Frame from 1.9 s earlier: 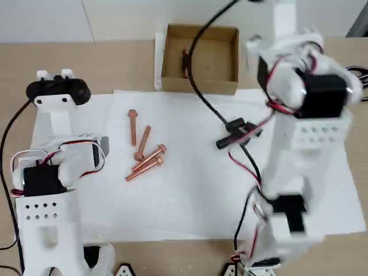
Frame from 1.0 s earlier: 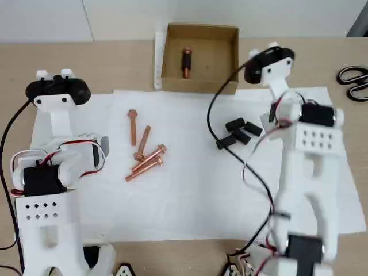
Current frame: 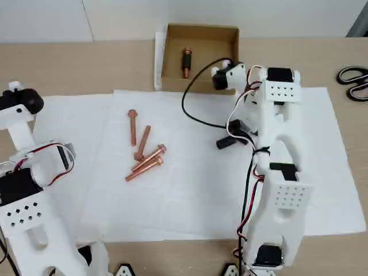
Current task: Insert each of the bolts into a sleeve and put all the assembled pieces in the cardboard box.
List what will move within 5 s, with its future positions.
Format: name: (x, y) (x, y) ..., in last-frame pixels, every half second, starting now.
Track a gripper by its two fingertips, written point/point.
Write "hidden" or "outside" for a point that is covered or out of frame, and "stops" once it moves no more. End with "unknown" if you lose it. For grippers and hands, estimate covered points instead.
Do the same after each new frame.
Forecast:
left gripper: (53, 152)/(70, 145) (53, 152)/(70, 145) (53, 152)/(70, 145) (53, 152)/(70, 145) (53, 152)/(70, 145) (53, 152)/(70, 145) (57, 151)/(74, 145) (76, 141)/(93, 138) (106, 125)/(124, 126) (125, 120)/(142, 121) (128, 121)/(143, 122)
right gripper: (244, 128)/(258, 117) (243, 128)/(256, 118) (246, 128)/(259, 119) (247, 133)/(259, 121) (248, 138)/(259, 122) (248, 139)/(256, 123) (248, 136)/(255, 124) (249, 134)/(255, 124) stops

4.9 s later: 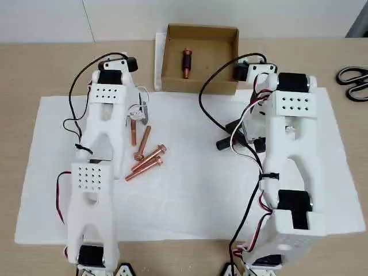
copper bolt: (133, 127) (135, 127) (131, 117) (126, 108) (130, 108) (144, 110) (174, 109) (199, 110) (206, 114) (211, 120) (216, 125)
black sleeve: hidden hidden hidden hidden (277, 128) hidden (219, 160) stops
left gripper: (128, 121)/(144, 122) (131, 122)/(139, 122) (127, 112)/(135, 112) (123, 102)/(130, 103) (126, 104)/(134, 104) (139, 108)/(149, 109) (170, 107)/(179, 108) (195, 107)/(204, 109) (202, 110)/(212, 112) (207, 115)/(217, 118) (212, 121)/(222, 124)
right gripper: (250, 132)/(257, 123) (250, 133)/(257, 124) (250, 133)/(257, 124) (259, 133)/(268, 126) (266, 144)/(279, 141) (248, 158)/(262, 155) (222, 157)/(235, 154) (209, 154)/(222, 151) stops

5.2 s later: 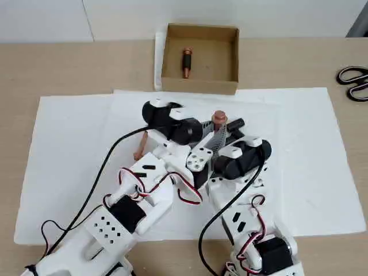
copper bolt: (217, 128) (218, 129) (219, 130) (219, 130) (218, 131) (215, 136) (212, 140) (210, 143) (209, 146) (211, 150) (212, 158)
left gripper: (214, 123)/(224, 126) (215, 124)/(225, 127) (216, 125)/(226, 129) (216, 125)/(226, 128) (214, 126)/(224, 130) (211, 131)/(221, 135) (208, 136)/(218, 139) (205, 139)/(216, 141) (204, 142)/(215, 145) (203, 145)/(215, 151) (202, 145)/(216, 156)

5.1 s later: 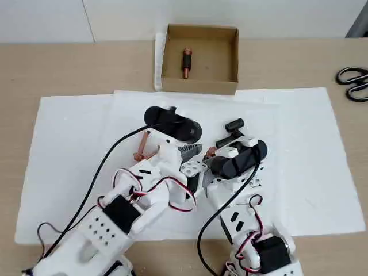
copper bolt: (212, 159) (213, 159) (230, 135) (238, 43) (220, 47) hidden hidden (220, 68) hidden hidden (222, 68)
black sleeve: (212, 162) (213, 162) (230, 137) (243, 44) hidden hidden hidden (220, 75) hidden hidden hidden
left gripper: (202, 145)/(217, 158) (125, 124)/(149, 122) (44, 137)/(71, 129) (49, 156)/(75, 147) (51, 159)/(77, 151) (52, 159)/(78, 151) (56, 159)/(82, 151) (68, 155)/(94, 150) stops
right gripper: (206, 156)/(219, 152) (206, 155)/(220, 152) (222, 132)/(235, 129) (230, 44)/(243, 40) (214, 55)/(225, 53) (211, 70)/(225, 68) (211, 63)/(229, 60) (222, 61)/(240, 59) (225, 92)/(241, 87) (228, 122)/(242, 115) (230, 137)/(245, 128)

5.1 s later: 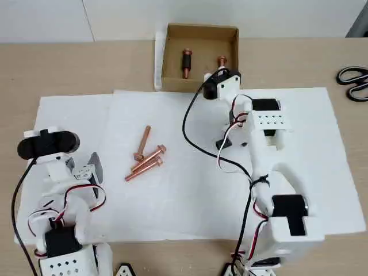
black sleeve: (241, 137) (241, 137) (241, 137) (241, 136) (241, 136) (241, 136) (241, 136) (241, 136) (241, 136) (241, 136) (244, 128)
left gripper: (70, 157)/(95, 152) (70, 157)/(95, 152) (70, 157)/(95, 152) (75, 151)/(97, 148) (79, 145)/(99, 144) (140, 163)/(149, 177) (146, 163)/(155, 177) (147, 164)/(154, 174) (148, 164)/(153, 172) (151, 154)/(156, 161) (138, 138)/(144, 144)
right gripper: (231, 139)/(246, 130) (232, 141)/(246, 131) (236, 140)/(246, 132) (236, 139)/(246, 131) (236, 138)/(246, 131) (236, 138)/(246, 131) (236, 138)/(246, 131) (236, 138)/(246, 131) (236, 138)/(246, 131) (236, 138)/(246, 131) (239, 132)/(249, 125)

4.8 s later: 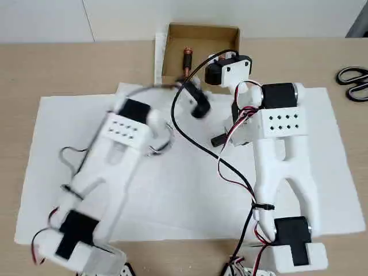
copper bolt: hidden (128, 135) (125, 132) (134, 114) (160, 107) (170, 101) (178, 105) (188, 111) (191, 117) (194, 128) (195, 138)
black sleeve: (241, 136) (249, 117) hidden (244, 142) (216, 146) (203, 146) (200, 147) (198, 149) stops
left gripper: (144, 144)/(149, 150) (128, 129)/(136, 134) (122, 128)/(131, 132) (129, 112)/(139, 113) (156, 103)/(166, 105) (165, 96)/(175, 97) (173, 99)/(184, 100) (183, 106)/(194, 108) (187, 112)/(198, 114) (189, 123)/(200, 125) (191, 133)/(201, 135)
right gripper: (236, 138)/(246, 131) (243, 124)/(255, 117) (240, 141)/(252, 136) (236, 144)/(250, 142) (207, 147)/(221, 143) (195, 145)/(209, 141) (192, 145)/(206, 141) (190, 147)/(204, 143) stops

